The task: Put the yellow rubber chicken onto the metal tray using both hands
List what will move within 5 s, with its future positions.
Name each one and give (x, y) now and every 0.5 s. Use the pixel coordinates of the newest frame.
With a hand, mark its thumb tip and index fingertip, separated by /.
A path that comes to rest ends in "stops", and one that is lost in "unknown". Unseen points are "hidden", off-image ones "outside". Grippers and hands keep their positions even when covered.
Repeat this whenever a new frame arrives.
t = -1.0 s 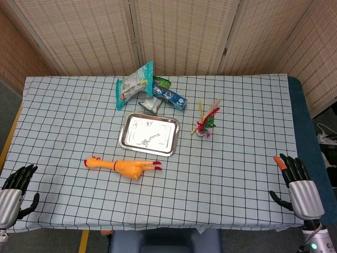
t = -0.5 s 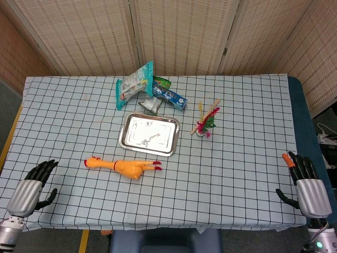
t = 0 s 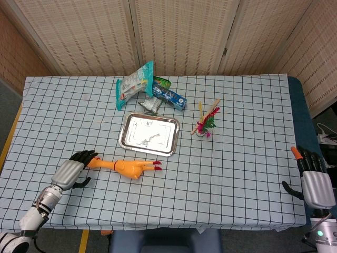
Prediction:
yellow rubber chicken: (125, 167) (125, 167) (128, 175) (130, 168) (132, 164) (136, 158) (135, 157) (138, 158) (136, 156) stops
left robot hand: (90, 178)/(98, 153) (105, 179)/(115, 155) (116, 176)/(123, 153) (115, 169)/(119, 160) (119, 168)/(122, 159) (124, 162)/(126, 152) (124, 160)/(126, 151) (126, 161)/(129, 151) (125, 160)/(127, 150) (122, 159)/(124, 149) (122, 158)/(124, 149)
right robot hand: (283, 182)/(292, 148) (288, 180)/(299, 146) (291, 181)/(302, 146) (285, 182)/(295, 147) (230, 172)/(224, 134) (170, 173)/(155, 137) (161, 172)/(150, 141) (154, 169)/(147, 151) (153, 166)/(146, 148) (156, 173)/(144, 142) (152, 170)/(144, 149)

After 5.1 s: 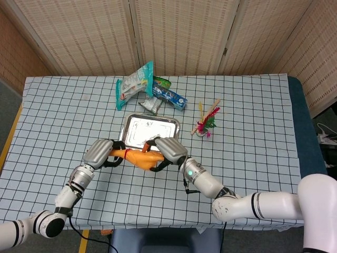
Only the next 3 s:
yellow rubber chicken: (135, 157) (135, 157) (139, 145) (143, 138) (148, 137) (148, 139) (148, 142)
left robot hand: (122, 158)/(124, 149) (122, 158)/(124, 149) (118, 152)/(120, 142) (121, 148)/(125, 134) (129, 146)/(135, 126) (129, 146)/(134, 122) (125, 148)/(131, 121)
right robot hand: (151, 169)/(144, 151) (153, 168)/(146, 151) (173, 159)/(165, 129) (191, 149)/(184, 110) (203, 142)/(198, 104) (209, 144)/(205, 105) (217, 148)/(212, 107)

